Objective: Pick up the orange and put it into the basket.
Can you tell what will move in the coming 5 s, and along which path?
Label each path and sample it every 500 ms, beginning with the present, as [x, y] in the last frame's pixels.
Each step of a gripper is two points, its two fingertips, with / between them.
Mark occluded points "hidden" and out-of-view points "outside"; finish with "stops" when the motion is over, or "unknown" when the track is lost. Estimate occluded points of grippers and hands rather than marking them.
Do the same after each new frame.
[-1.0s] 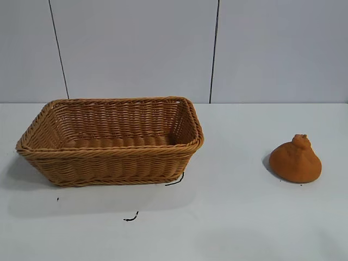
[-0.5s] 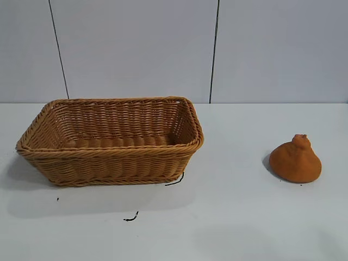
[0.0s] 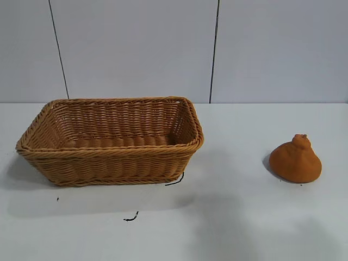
orange with knobby top: [295, 160] [295, 160] [295, 160] [295, 160] [299, 129] [285, 56] [207, 47] [127, 102] [123, 146] stops
black robot gripper: outside [317, 87]/[347, 87] [298, 126]/[335, 127] [279, 164]/[323, 166] [296, 134]/[311, 129] [280, 62]/[295, 57] [203, 54]/[217, 47] [121, 107]/[140, 100] [111, 130]/[152, 122] [143, 76]/[187, 72] [223, 63]/[269, 61]

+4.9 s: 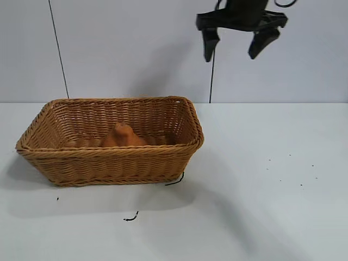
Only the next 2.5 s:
black robot gripper: [208, 61]/[252, 59] [273, 70]/[321, 70] [328, 99]/[345, 100] outside outside outside

